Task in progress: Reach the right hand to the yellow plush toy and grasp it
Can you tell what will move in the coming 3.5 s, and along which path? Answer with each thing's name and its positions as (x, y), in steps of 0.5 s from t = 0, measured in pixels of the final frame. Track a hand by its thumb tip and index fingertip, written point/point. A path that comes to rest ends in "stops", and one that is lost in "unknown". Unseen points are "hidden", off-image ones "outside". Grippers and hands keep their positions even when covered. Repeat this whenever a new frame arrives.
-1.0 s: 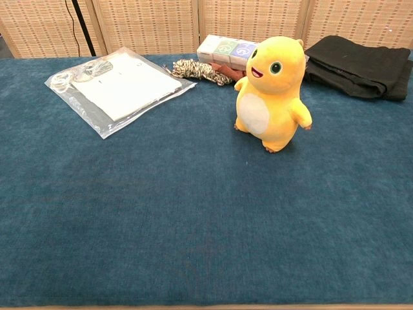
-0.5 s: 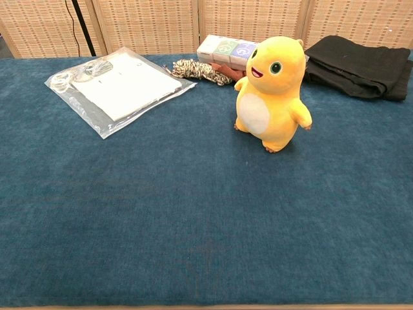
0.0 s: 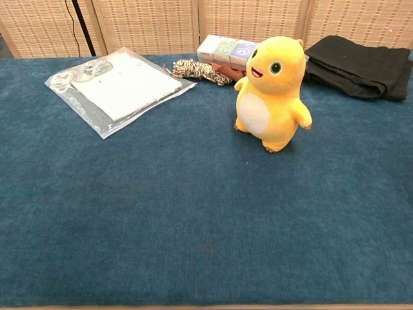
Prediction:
five-fingered robot hand: outside (396, 153)/(376, 78) (356, 152)/(337, 93) (326, 144)/(320, 101) (310, 138)/(315, 109) (307, 136)/(315, 114) (305, 126)/(311, 112) (302, 119)/(307, 112)

